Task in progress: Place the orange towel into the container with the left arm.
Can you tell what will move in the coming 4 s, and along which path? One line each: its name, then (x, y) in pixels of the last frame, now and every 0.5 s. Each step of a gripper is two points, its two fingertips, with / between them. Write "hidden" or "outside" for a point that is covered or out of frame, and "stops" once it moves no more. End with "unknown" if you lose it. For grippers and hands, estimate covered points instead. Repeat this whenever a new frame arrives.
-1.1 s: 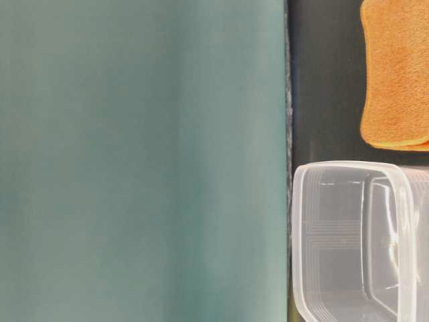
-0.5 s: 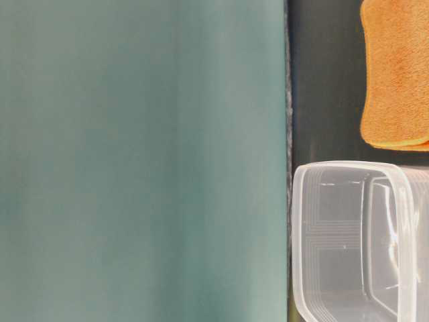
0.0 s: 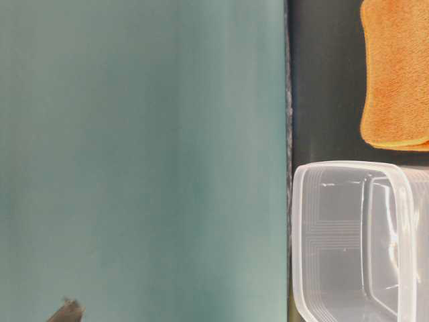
orange towel: (401, 72) (401, 72) (401, 72) (401, 72) (397, 71) (393, 70) (342, 114) (220, 227) (253, 245)
black robot gripper: (69, 301)/(82, 308) (172, 213)/(182, 221) (276, 125)/(282, 133) (378, 37)/(381, 47) (382, 42)/(384, 52) (386, 46)/(387, 56) (334, 102)/(335, 112) (199, 237)/(202, 245) (232, 261)/(236, 271)

